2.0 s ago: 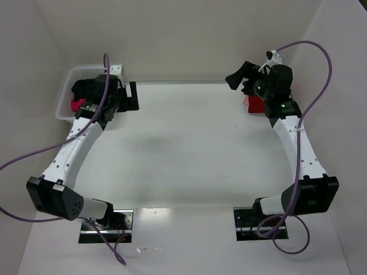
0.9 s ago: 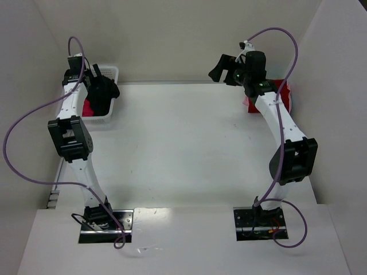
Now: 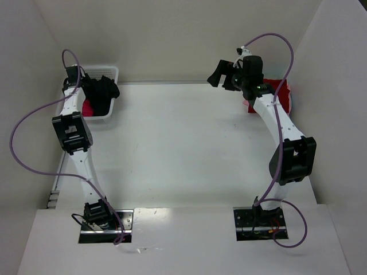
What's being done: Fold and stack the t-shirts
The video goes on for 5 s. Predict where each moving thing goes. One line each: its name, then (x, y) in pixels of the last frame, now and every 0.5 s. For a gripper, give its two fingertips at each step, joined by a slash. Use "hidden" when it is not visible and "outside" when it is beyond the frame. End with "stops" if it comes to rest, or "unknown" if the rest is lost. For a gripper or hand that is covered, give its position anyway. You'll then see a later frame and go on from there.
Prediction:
black t-shirt: (96, 95) (97, 93) (82, 60) (136, 105) (144, 131) (160, 132) (172, 132) (182, 135) stops
robot's left gripper: (91, 95)/(98, 91) (90, 86)/(91, 86) (75, 31)/(75, 31) (123, 68)/(123, 68) (139, 112)/(139, 112) (173, 117)/(173, 117) (185, 120)/(185, 120) (177, 109)/(195, 113) (140, 115)/(159, 114) (144, 121)/(161, 118) (149, 124)/(165, 122)
robot's right gripper: (208, 80)/(224, 83) (208, 87)/(224, 90) (211, 78)/(227, 80) (215, 99)/(229, 98) (217, 100)/(232, 101) (213, 101)/(229, 102) (215, 103)/(232, 105) (212, 116)/(228, 118) (192, 127)/(208, 127) (194, 125)/(209, 125) (197, 117)/(197, 117)

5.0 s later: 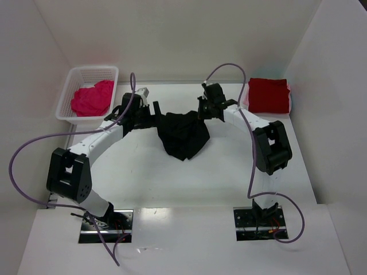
black t-shirt: (183, 134) (209, 91) (208, 91) (208, 86) (205, 92) (158, 112) (160, 105) (163, 98) (154, 97) (149, 104) (162, 104)
robot's left gripper: (149, 124)/(165, 122) (166, 123)/(178, 122) (176, 102)/(185, 106) (196, 100)/(199, 104) (179, 85)/(179, 85) (145, 58)/(145, 58) (145, 50)/(145, 50) (145, 51)/(145, 51) (147, 49)/(147, 49) (145, 57)/(145, 57) (125, 67)/(125, 67)
robot's right gripper: (197, 117)/(197, 117) (210, 70)/(210, 70) (216, 51)/(216, 51) (216, 51)/(216, 51) (231, 60)/(231, 60) (205, 83)/(224, 86) (175, 99)/(190, 93) (163, 95)/(180, 90) (164, 82)/(182, 74) (153, 83)/(167, 74) (172, 60)/(172, 60)

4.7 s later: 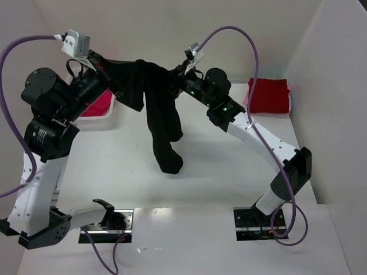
black t-shirt: (152, 108) (169, 101) (186, 95) (200, 87) (202, 88) (204, 90) (192, 90) (158, 97) (151, 100) (161, 96) (168, 97)
robot's left gripper: (140, 62)/(140, 62) (119, 65)/(119, 65) (131, 50)/(137, 50) (171, 99)/(183, 110) (180, 102)/(186, 113) (197, 122)/(199, 129) (188, 90)/(188, 90) (149, 20)/(149, 20) (160, 33)/(160, 33) (166, 35)/(166, 35) (168, 37)/(168, 37)
robot's right gripper: (157, 75)/(159, 74) (188, 53)/(188, 53) (211, 52)/(211, 52) (219, 39)/(219, 39) (214, 41)/(214, 41) (214, 41)/(214, 41) (211, 54)/(213, 54) (205, 71)/(228, 70) (192, 79)/(212, 70) (172, 77)/(190, 65) (172, 69)/(179, 64)

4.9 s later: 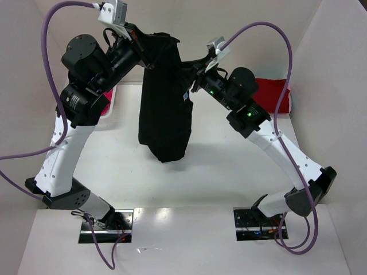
black t-shirt: (165, 97) (183, 98) (201, 98) (220, 97) (226, 96) (223, 96) (219, 95) (211, 82) (246, 85) (251, 87) (218, 86)
robot's left gripper: (168, 37)/(168, 37) (168, 41)/(168, 41) (147, 48)/(154, 48) (160, 89)/(174, 94) (200, 126)/(203, 138) (200, 143)/(200, 152) (194, 131)/(194, 131) (164, 87)/(164, 87) (156, 109)/(167, 119) (184, 130)/(193, 145) (190, 118)/(207, 130)
robot's right gripper: (172, 68)/(180, 63) (174, 69)/(174, 69) (204, 57)/(204, 57) (228, 31)/(228, 31) (232, 29)/(232, 29) (246, 24)/(246, 24) (247, 29)/(247, 29) (251, 33)/(251, 33) (270, 15)/(270, 15) (253, 18)/(253, 18) (245, 32)/(245, 32)

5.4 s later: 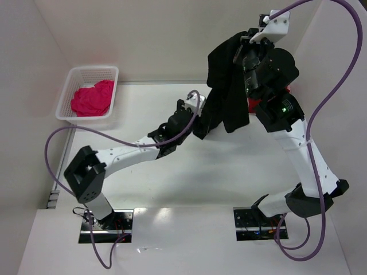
black t-shirt: (226, 86) (232, 94) (235, 96) (233, 93) (233, 93) (232, 92) (232, 92) (226, 103) (202, 104) (198, 99) (208, 99)
robot's left gripper: (193, 111)/(211, 118) (213, 106)/(221, 113) (207, 117)/(217, 132) (216, 140)/(225, 156) (219, 138)/(234, 149) (212, 144)/(229, 151) (218, 147)/(220, 148) (195, 136)/(195, 136) (129, 118)/(129, 118) (128, 108)/(128, 108) (175, 96)/(175, 96)
robot's right gripper: (244, 33)/(244, 33) (256, 32)/(256, 32) (256, 34)/(256, 34) (255, 34)/(255, 34) (253, 34)/(253, 34) (252, 34)/(252, 34) (252, 32)/(252, 32) (258, 42)/(258, 42) (257, 50)/(257, 50) (252, 47)/(252, 47) (243, 58)/(243, 58)

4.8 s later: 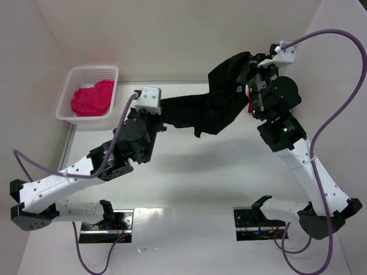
black t-shirt: (211, 101) (204, 95) (197, 89) (198, 91) (206, 97) (210, 116) (213, 131) (213, 131) (213, 131) (213, 131) (206, 127)
robot's left gripper: (159, 102)/(159, 102) (172, 77)/(172, 77) (120, 65)/(120, 65) (124, 80)/(124, 80) (138, 96)/(138, 96) (144, 119)/(145, 119) (145, 133)/(152, 132) (162, 146)/(172, 150) (162, 143)/(172, 145) (169, 145)/(170, 146) (155, 120)/(156, 120)
robot's right gripper: (246, 53)/(246, 53) (241, 61)/(241, 61) (237, 61)/(237, 61) (261, 55)/(261, 55) (266, 58)/(266, 58) (245, 93)/(245, 93) (243, 93)/(243, 93) (240, 94)/(240, 94) (239, 94)/(239, 94) (241, 94)/(241, 94) (243, 93)/(243, 93)

